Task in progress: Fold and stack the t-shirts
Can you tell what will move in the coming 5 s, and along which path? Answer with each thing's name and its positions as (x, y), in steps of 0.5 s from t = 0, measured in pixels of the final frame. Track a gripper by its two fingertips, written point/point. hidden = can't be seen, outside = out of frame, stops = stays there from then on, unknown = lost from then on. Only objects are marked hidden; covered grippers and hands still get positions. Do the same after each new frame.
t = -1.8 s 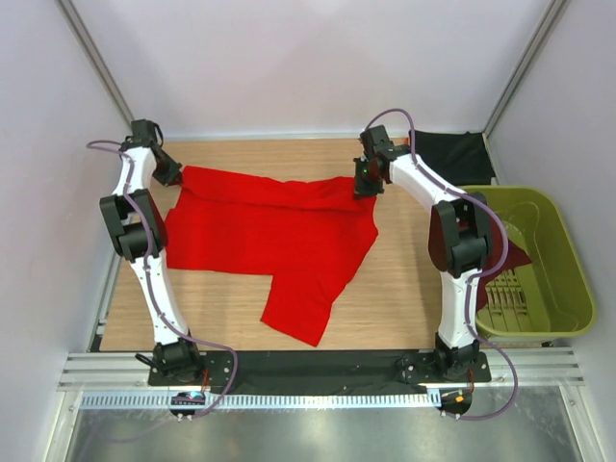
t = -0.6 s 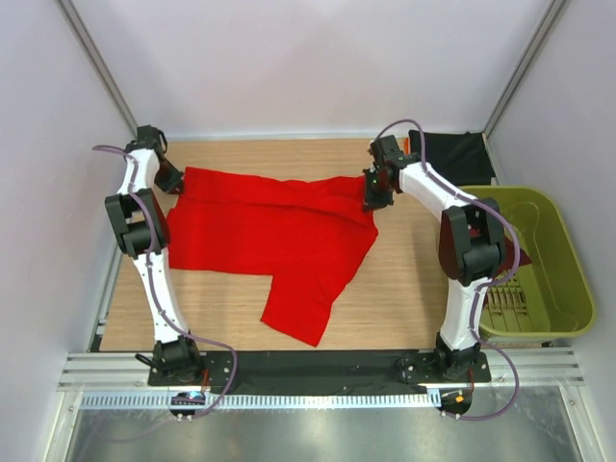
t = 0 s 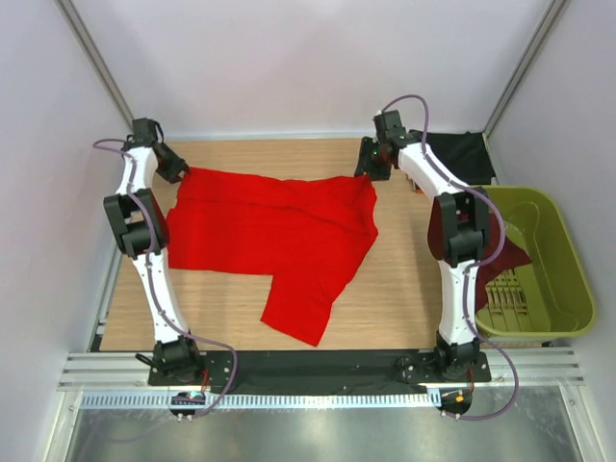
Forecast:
red t-shirt: (276, 239) (277, 234) (278, 229) (279, 223) stops
robot's left gripper: (184, 179)/(189, 173) (195, 175)/(199, 169) (194, 167)/(197, 161) (193, 165)/(197, 157) (198, 172)/(204, 162) (219, 207)/(227, 199) (217, 208)/(226, 201) (222, 204)/(231, 198) stops
robot's right gripper: (356, 177)/(369, 180) (358, 176)/(367, 179) (366, 163)/(366, 163) (364, 153)/(371, 157) (348, 159)/(362, 163) (342, 180)/(355, 182) (329, 186)/(341, 187) (321, 197)/(329, 197) (328, 181)/(343, 180) stops

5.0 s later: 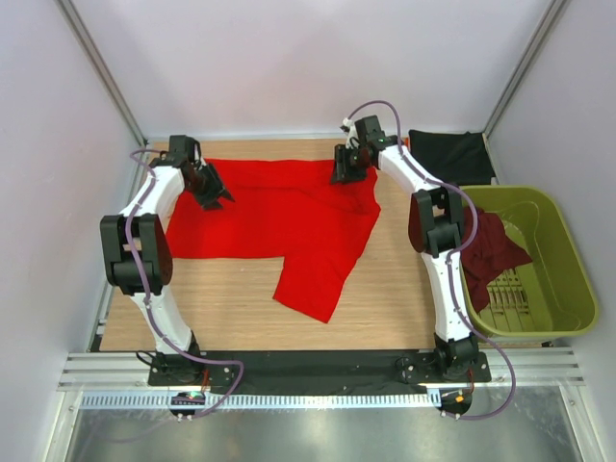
robot's left gripper: (224, 207)/(233, 200) (224, 207)/(233, 200) (231, 207)/(240, 201) (256, 206)/(266, 200) (299, 219)/(308, 212) (308, 223)/(317, 216) (312, 222)/(320, 217) (304, 222)/(313, 217) (313, 222)/(319, 218) (315, 222)/(319, 219) (306, 223)/(314, 219)
robot's right gripper: (331, 184)/(340, 184) (334, 186)/(337, 186) (327, 211)/(327, 211) (328, 206)/(338, 206) (364, 197)/(372, 198) (365, 204)/(372, 205) (364, 213)/(370, 214) stops

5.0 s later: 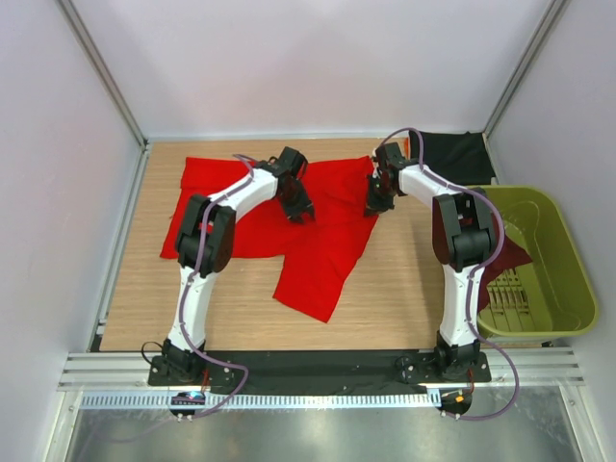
robot's left gripper: (306, 223)/(314, 219) (314, 218)/(319, 214) (314, 222)/(319, 218) (316, 220)/(316, 220) (318, 212)/(318, 212) (317, 216)/(317, 216) (315, 215)/(315, 215) (310, 219)/(310, 219) (303, 222)/(303, 222) (288, 223)/(294, 221) (216, 225)/(225, 219)
robot's right gripper: (366, 216)/(366, 216) (365, 216)/(365, 216) (365, 216)/(365, 216) (365, 216)/(365, 216) (367, 218)/(367, 218) (366, 218)/(366, 218) (364, 215)/(364, 215) (363, 216)/(363, 216) (358, 225)/(358, 225) (353, 232)/(360, 235) (310, 283)/(318, 278)

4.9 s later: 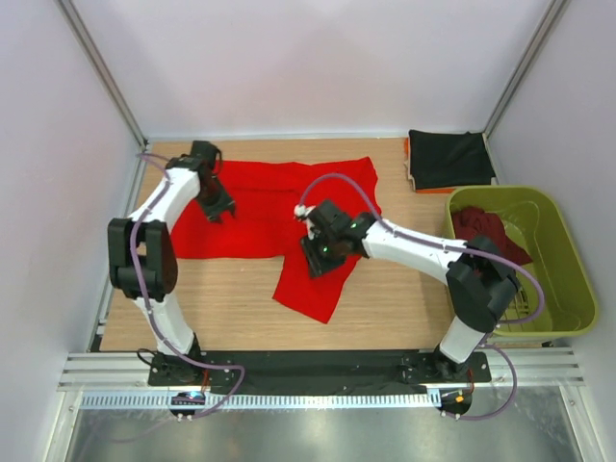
red t-shirt: (279, 220) (279, 220) (279, 220) (279, 220) (279, 220) (279, 219) (279, 218) (279, 213) (279, 207) (280, 201) (280, 197)
robot's left gripper: (226, 222)/(234, 217) (178, 247)/(185, 237) (167, 250)/(175, 239) (168, 252)/(176, 241) (166, 258)/(173, 248) (166, 260)/(172, 252) (168, 256)/(168, 256) (161, 237)/(161, 237) (161, 219)/(161, 219) (167, 199)/(167, 199) (173, 195)/(173, 195)
robot's right gripper: (312, 274)/(321, 270) (311, 314)/(317, 305) (321, 321)/(328, 312) (323, 320)/(326, 315) (327, 311)/(327, 311) (326, 304)/(326, 304) (326, 298)/(326, 298) (339, 255)/(339, 255) (344, 228)/(344, 228) (350, 200)/(350, 200) (362, 181)/(362, 181)

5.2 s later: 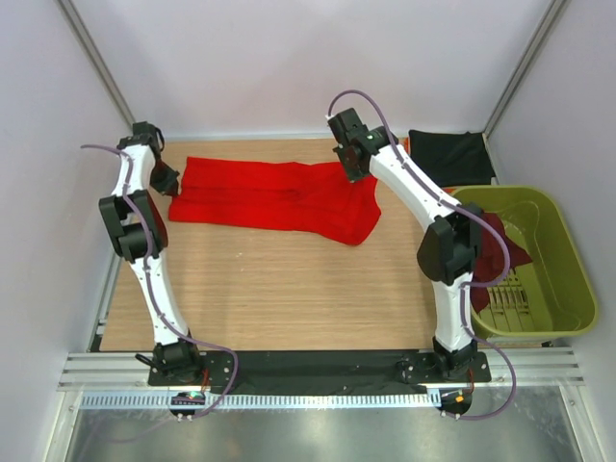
red t-shirt: (279, 196) (279, 195) (279, 195) (279, 195) (279, 193) (279, 193) (279, 193) (279, 193) (279, 198) (280, 207) (280, 216)
robot's left gripper: (175, 196)/(175, 196) (177, 195)/(177, 195) (181, 191)/(181, 191) (184, 191)/(184, 191) (185, 193)/(185, 193) (179, 189)/(185, 183) (179, 214)/(189, 207) (187, 227)/(197, 218) (182, 223)/(187, 217) (175, 224)/(175, 224) (174, 241)/(175, 241)
robot's right gripper: (362, 176)/(362, 176) (360, 167)/(360, 167) (361, 167)/(361, 167) (368, 169)/(368, 169) (373, 166)/(373, 166) (350, 165)/(360, 161) (354, 203)/(366, 202) (357, 244)/(368, 243) (364, 242)/(364, 242) (370, 246)/(370, 246) (375, 271)/(376, 271)

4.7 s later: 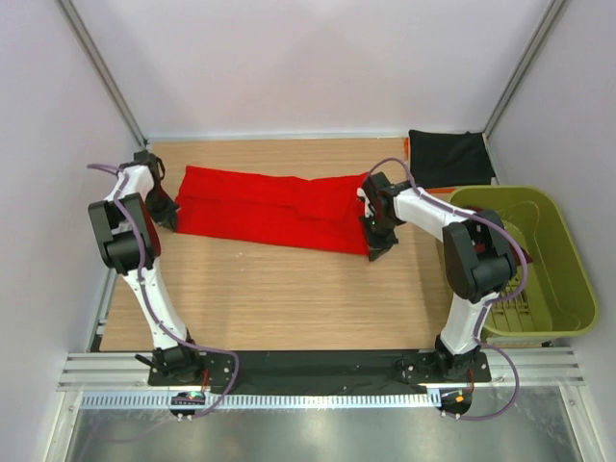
robot's left gripper: (174, 231)/(174, 231) (168, 240)/(176, 236) (186, 214)/(194, 209) (209, 216)/(218, 210) (209, 214)/(218, 209) (207, 213)/(216, 208) stops
robot's right gripper: (373, 259)/(373, 259) (375, 270)/(381, 270) (355, 217)/(363, 221) (346, 215)/(353, 221) (346, 225)/(354, 231) (342, 219)/(344, 221) (335, 203)/(337, 206) (336, 206)/(342, 212) (337, 214)/(344, 220) stops

